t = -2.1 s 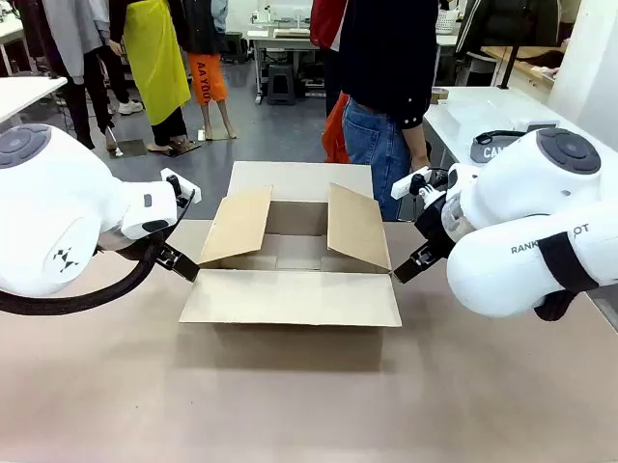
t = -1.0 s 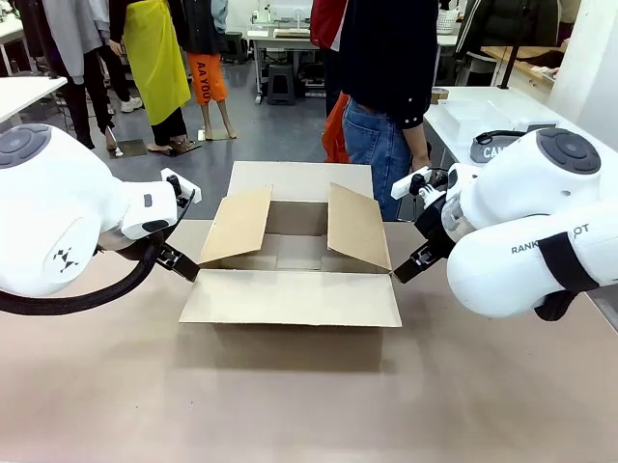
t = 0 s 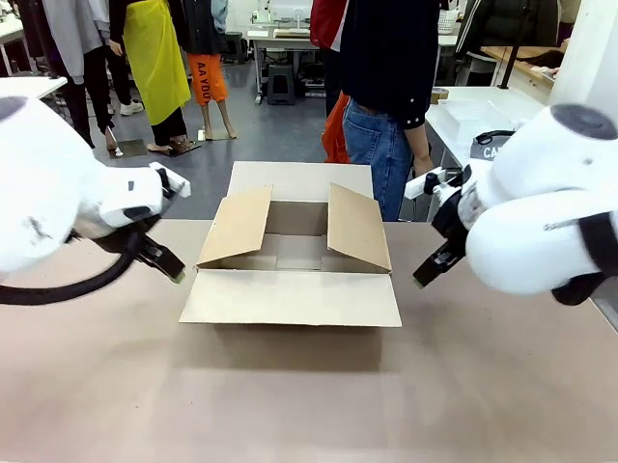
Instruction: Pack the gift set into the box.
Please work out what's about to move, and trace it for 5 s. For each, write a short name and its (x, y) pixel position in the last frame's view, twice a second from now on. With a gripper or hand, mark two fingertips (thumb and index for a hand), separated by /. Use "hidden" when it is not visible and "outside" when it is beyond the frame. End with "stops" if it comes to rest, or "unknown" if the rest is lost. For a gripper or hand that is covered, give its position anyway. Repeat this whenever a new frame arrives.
white digital clock: (537, 128) (537, 128) (537, 128) (537, 128) hidden hidden hidden hidden hidden (489, 106) hidden
hand on the left: (432, 184)/(423, 192) (425, 185)/(417, 193) (419, 186)/(410, 195) (412, 187)/(404, 196) (422, 184)/(413, 192) (428, 183)/(419, 190) (423, 185)/(414, 193) (409, 186)/(400, 194) (405, 186)/(396, 194) (414, 187)/(405, 195) (413, 186)/(404, 194)
hand on the right: outside outside outside (506, 113)/(517, 121) (488, 104)/(498, 105) (477, 99)/(487, 96) outside (523, 107)/(537, 108) (503, 113)/(518, 113) (468, 108)/(487, 103) (480, 108)/(498, 107)
robot's left gripper: (174, 278)/(140, 256) (31, 184)/(1, 200) outside outside (25, 164)/(13, 203) (217, 181)/(180, 199) (230, 187)/(191, 203) (274, 213)/(233, 221) (298, 210)/(255, 209) (303, 216)/(260, 214) (286, 213)/(244, 205)
robot's right gripper: (455, 258)/(423, 281) (572, 226)/(535, 217) outside outside (574, 232)/(534, 216) (419, 220)/(375, 227) (413, 216)/(371, 222) (405, 227)/(363, 235) stops

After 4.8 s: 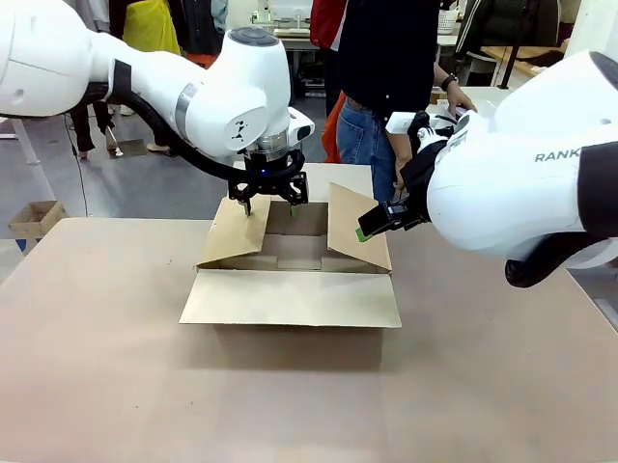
hand on the left: (415, 186)/(407, 194) (408, 186)/(400, 194) (395, 186)/(386, 195) (410, 188)/(402, 197) (424, 177)/(416, 188) (412, 181)/(404, 191) (400, 185)/(391, 194) (399, 188)/(390, 197) (413, 183)/(405, 191) (410, 184)/(402, 193) outside
hand on the right: (457, 115)/(476, 113) (516, 98)/(531, 97) outside (519, 98)/(535, 96) (463, 109)/(474, 111) (476, 109)/(487, 112) (488, 110)/(500, 114) outside outside outside outside
robot's left gripper: (294, 215)/(252, 211) (274, 217)/(233, 205) (260, 208)/(218, 195) (229, 182)/(184, 172) (191, 179)/(146, 183) (169, 196)/(134, 213) (170, 190)/(132, 204) stops
robot's right gripper: (403, 227)/(361, 235) (403, 227)/(361, 235) (403, 227)/(361, 235) (403, 227)/(361, 235) (404, 227)/(361, 235) (404, 227)/(362, 235) (402, 229)/(360, 238) (379, 185)/(336, 199) (373, 186)/(330, 203) (340, 211)/(298, 226) (348, 224)/(309, 244)

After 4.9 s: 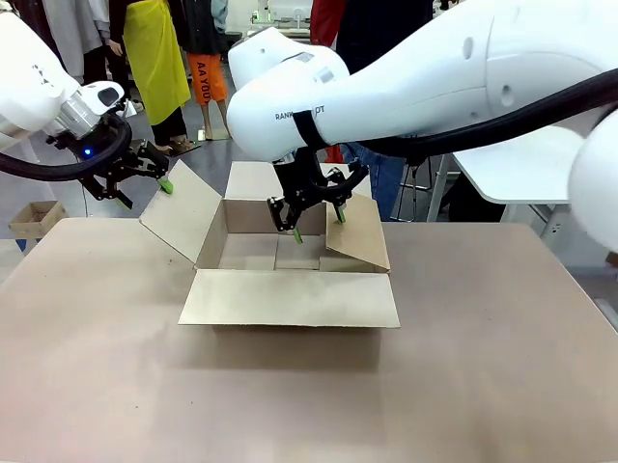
white plastic basket: hidden hidden hidden hidden hidden hidden hidden (396, 138) (373, 161) (336, 199) (298, 237)
gray CAMPUS pencil case: hidden hidden hidden hidden hidden hidden hidden (396, 137) (374, 163) (337, 205) (301, 248)
white digital clock: hidden hidden hidden hidden hidden hidden hidden (391, 122) (370, 145) (336, 184) (301, 223)
hand on the left: outside outside outside outside outside (394, 104)/(393, 126) (376, 111)/(372, 133) (358, 118)/(350, 140) (332, 133)/(319, 154) (301, 155)/(282, 172) (271, 176)/(245, 190)
robot's right gripper: (344, 222)/(304, 241) (366, 213)/(330, 236) (394, 177)/(357, 205) (442, 177)/(399, 203) (478, 235)/(431, 247) stops

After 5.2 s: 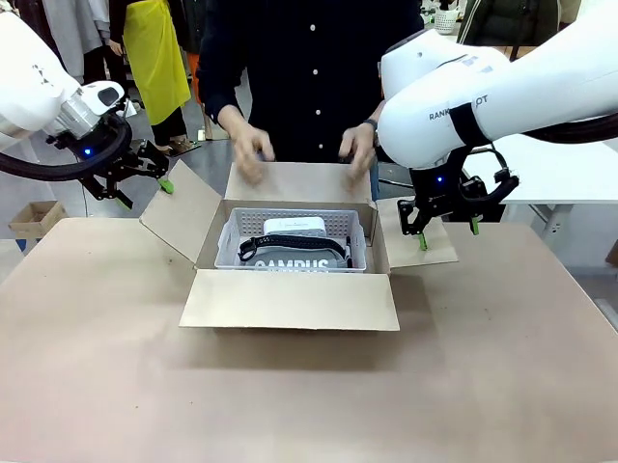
brown cardboard box: (293, 251) (293, 251) (293, 251) (293, 251) (293, 251) (293, 251) (293, 251) (293, 252) (293, 255) (293, 264) (292, 277)
hand on the left: (271, 159)/(257, 178) (246, 179)/(239, 191) (254, 183)/(246, 197) outside (229, 193)/(221, 209) (206, 163)/(217, 204) (225, 165)/(233, 208) (239, 197)/(235, 236) (230, 231)/(216, 274) (236, 234)/(216, 269) (254, 218)/(228, 234)
hand on the right: (343, 155)/(352, 177) (371, 188)/(377, 197) (373, 202)/(380, 212) (373, 205)/(381, 215) (391, 204)/(401, 214) (434, 191)/(420, 205) (402, 190)/(386, 205) (362, 198)/(358, 209) (352, 205)/(358, 212) (348, 223)/(361, 235) (348, 248)/(366, 273)
robot's left gripper: (169, 190)/(131, 205) (169, 190)/(131, 205) (157, 165)/(124, 189) (22, 119)/(36, 170) (32, 156)/(44, 202) (20, 144)/(36, 192) stops
robot's right gripper: (475, 233)/(427, 246) (475, 233)/(427, 246) (481, 224)/(431, 229) (546, 233)/(506, 200) (542, 243)/(509, 205) (547, 239)/(512, 202) stops

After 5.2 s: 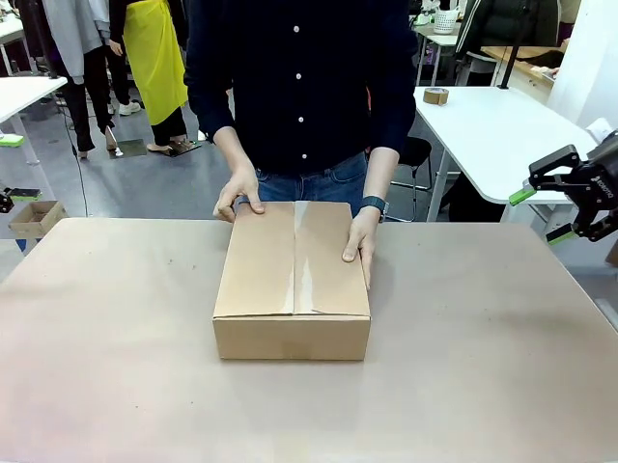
hand on the left: (261, 211)/(233, 220) (260, 212)/(230, 232) (260, 212)/(230, 234) (260, 212)/(230, 234) (261, 212)/(230, 234) (261, 212)/(230, 234) (261, 212)/(230, 234) (260, 210)/(230, 229) (289, 203)/(269, 215) (354, 186)/(347, 196) (373, 153)/(366, 163)
hand on the right: (348, 258)/(368, 287) (340, 220)/(359, 246) (339, 211)/(357, 237) (339, 211)/(357, 237) (339, 211)/(357, 237) (339, 211)/(357, 236) (339, 211)/(357, 235) (341, 210)/(357, 230) (351, 205)/(360, 216) (369, 172)/(377, 177) (416, 109)/(428, 106)
robot's left gripper: (21, 146)/(37, 194) (28, 146)/(48, 194) (132, 211)/(162, 225) (140, 224)/(168, 231) (208, 235)/(219, 212) (252, 265)/(257, 236) stops
robot's right gripper: (548, 240)/(512, 203) (524, 233)/(490, 200) (366, 192)/(342, 178) (359, 189)/(341, 187) (327, 199)/(333, 225) (330, 243)/(333, 273) (329, 241)/(330, 267) stops

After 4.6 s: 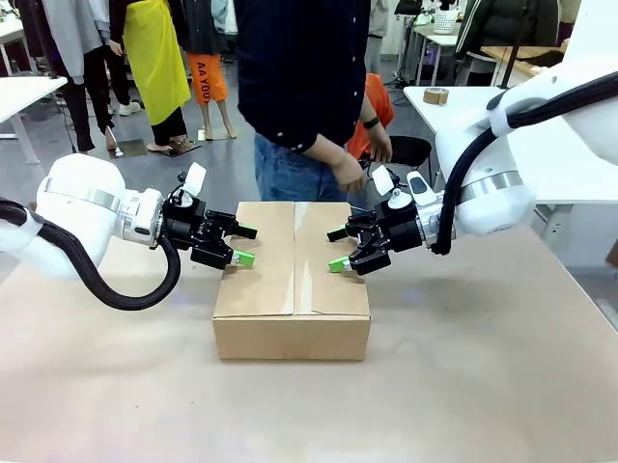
brown packing tape roll: (436, 95) (436, 95) (386, 101) (336, 106) (287, 111) (292, 131) (298, 152) (302, 168) stops
hand on the left: (364, 180)/(356, 191) (376, 146)/(368, 156) (339, 139)/(333, 148) (302, 132)/(298, 140) (266, 125)/(263, 131) (278, 200)/(274, 207) (290, 275)/(285, 282) (300, 336)/(294, 345) (307, 339)/(293, 353) (333, 313)/(305, 344) (328, 272)/(309, 330)
hand on the right: (373, 157)/(382, 163) (427, 97)/(439, 92) (382, 97)/(391, 98) (337, 97)/(342, 104) (293, 97)/(294, 111) (296, 123)/(301, 137) (299, 148)/(309, 163) (301, 168)/(315, 184) (301, 171)/(314, 185) (302, 172)/(307, 182) (300, 173)/(285, 167)

